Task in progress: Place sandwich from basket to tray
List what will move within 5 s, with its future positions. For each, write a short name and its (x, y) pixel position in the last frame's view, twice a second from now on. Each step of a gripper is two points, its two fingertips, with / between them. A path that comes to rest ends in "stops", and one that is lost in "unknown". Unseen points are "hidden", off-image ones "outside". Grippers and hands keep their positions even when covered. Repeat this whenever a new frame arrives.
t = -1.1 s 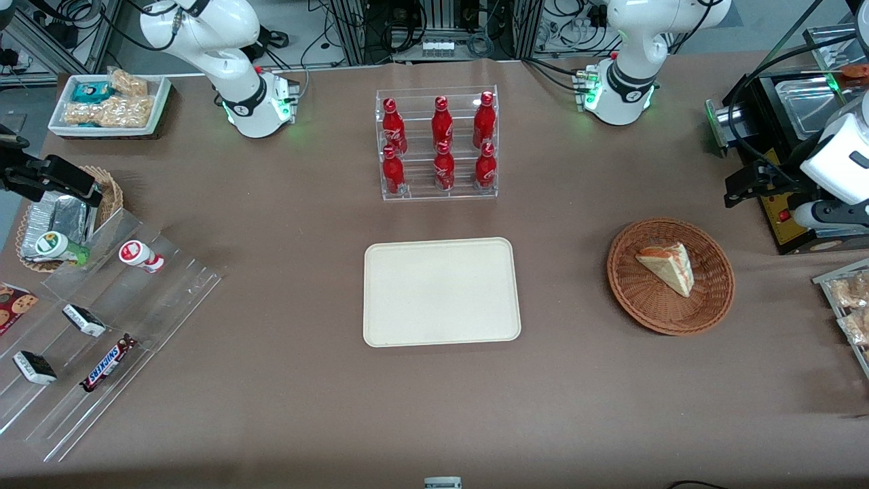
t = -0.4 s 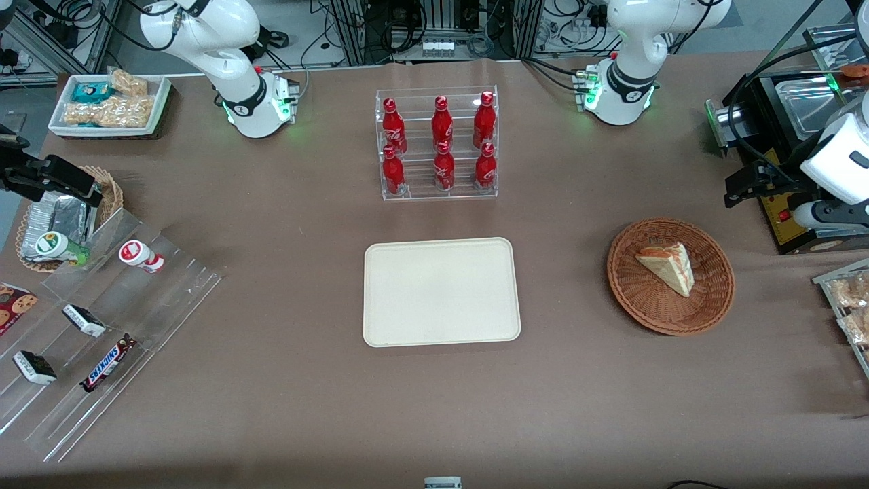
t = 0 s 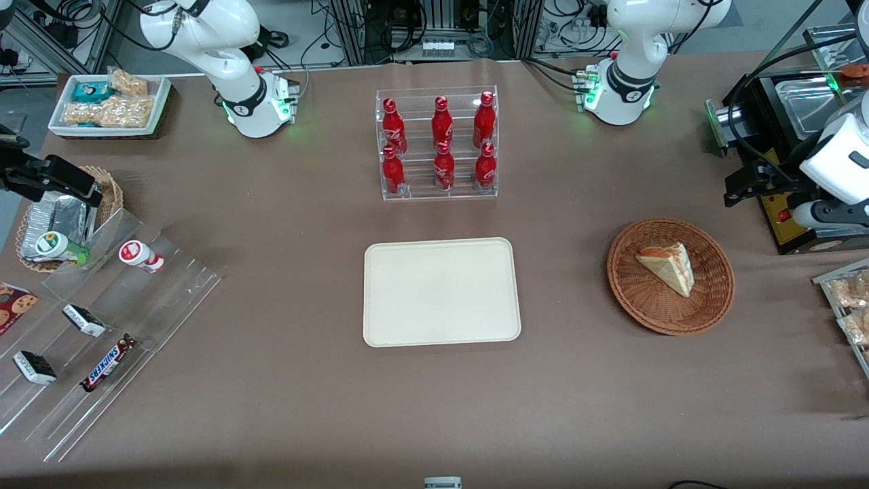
triangular sandwich: (669, 266) (669, 266) (669, 266) (669, 266) (669, 266) (669, 266) (670, 268) (627, 274) (554, 282) (482, 292) (447, 288)
gripper: (729, 202)/(786, 203) (713, 208)/(766, 209) (676, 242)/(720, 241) (667, 252)/(705, 244) (674, 260)/(700, 235) (670, 269)/(687, 239) (670, 268)/(676, 253) (653, 276)/(657, 268) (557, 272)/(561, 268) (479, 280)/(484, 278) (445, 274)/(450, 272)

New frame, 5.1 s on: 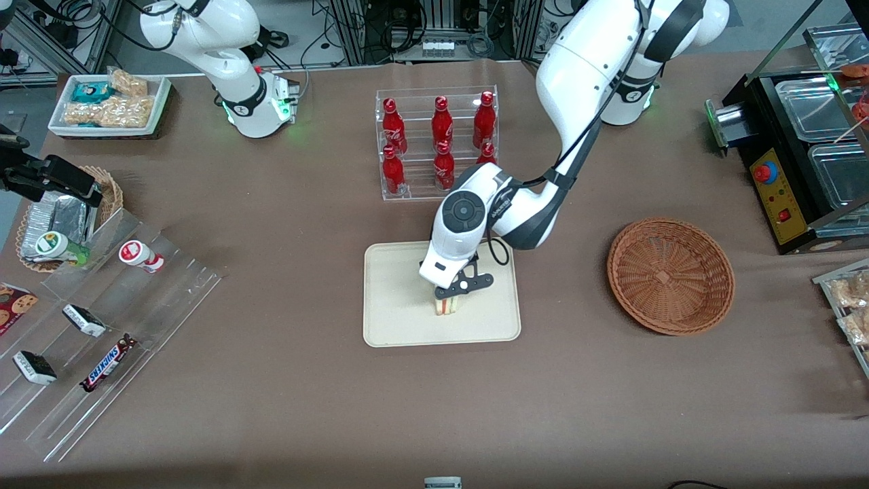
gripper: (443, 273)/(449, 271) (433, 278)/(457, 272) (456, 273)/(497, 261) (536, 279)/(577, 261) (630, 262)/(674, 249) (673, 226)/(722, 221) (710, 200)/(765, 204) (717, 199)/(772, 203) stops

